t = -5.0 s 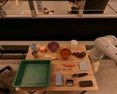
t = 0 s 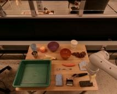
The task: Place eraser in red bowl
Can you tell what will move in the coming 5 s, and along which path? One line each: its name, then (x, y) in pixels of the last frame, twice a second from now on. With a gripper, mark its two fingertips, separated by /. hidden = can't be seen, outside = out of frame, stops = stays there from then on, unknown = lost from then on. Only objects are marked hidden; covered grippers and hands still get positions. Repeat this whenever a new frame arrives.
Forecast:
robot's right gripper: (91, 80)/(83, 67) (90, 80)/(82, 67) (89, 80)/(81, 68) (91, 81)/(83, 68) (95, 85)/(87, 72) (94, 88)/(86, 74) (94, 89)/(85, 76) (93, 89)/(83, 76) (93, 89)/(84, 76) (90, 86)/(85, 79) (88, 83)/(86, 80)

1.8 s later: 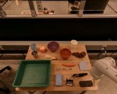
black eraser: (86, 84) (86, 84) (86, 84) (86, 84) (86, 84) (86, 84) (86, 84) (88, 83) (87, 77) (86, 73) (80, 69)
robot's right gripper: (95, 84)/(87, 70) (94, 87)/(86, 73) (94, 88)/(85, 75) (93, 90)/(84, 77) (93, 89)/(84, 76) (91, 87)/(84, 77) (89, 85)/(85, 80) (90, 81)/(89, 80) (91, 74)/(91, 73) (88, 71)/(88, 70) (82, 67)/(81, 66)

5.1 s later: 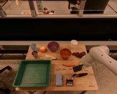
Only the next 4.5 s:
black eraser: (78, 68) (71, 61) (67, 56) (66, 54) (65, 53) (65, 52) (65, 52) (65, 53) (65, 54) (65, 54)
robot's right gripper: (80, 65)/(79, 65) (71, 58)/(71, 57) (68, 54)/(67, 53) (67, 52)/(66, 52) (66, 51)/(66, 50) (66, 50)/(66, 50) (66, 50)/(66, 50) (67, 53)/(65, 49) (70, 56)/(63, 47) (69, 55)/(63, 46)

